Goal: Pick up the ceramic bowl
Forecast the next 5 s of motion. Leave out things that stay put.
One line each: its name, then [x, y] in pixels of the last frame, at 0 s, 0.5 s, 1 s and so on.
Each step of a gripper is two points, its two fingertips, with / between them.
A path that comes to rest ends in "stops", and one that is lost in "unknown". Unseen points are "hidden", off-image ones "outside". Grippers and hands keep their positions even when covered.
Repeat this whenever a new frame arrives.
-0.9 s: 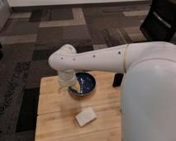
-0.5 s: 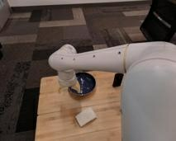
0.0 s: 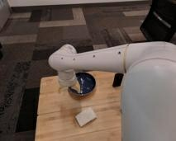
robot's right gripper: [62, 92]/[79, 90] [62, 92]/[79, 90] [62, 92]/[79, 90] [62, 92]/[79, 90] [62, 92]/[79, 90] [62, 92]/[79, 90] [63, 93]/[80, 90] [64, 93]/[80, 89] [66, 93]/[81, 87] [68, 92]/[83, 86] [67, 93]/[82, 87]

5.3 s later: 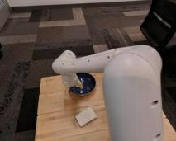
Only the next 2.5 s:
blue ceramic bowl: [82, 85] [82, 85] [81, 85] [81, 83] [80, 81] [80, 76]
robot's right gripper: [66, 93]/[80, 86] [64, 91]/[77, 85] [66, 89]/[74, 84] [70, 87]/[71, 86] [68, 83]/[69, 82] [68, 75]/[69, 75]

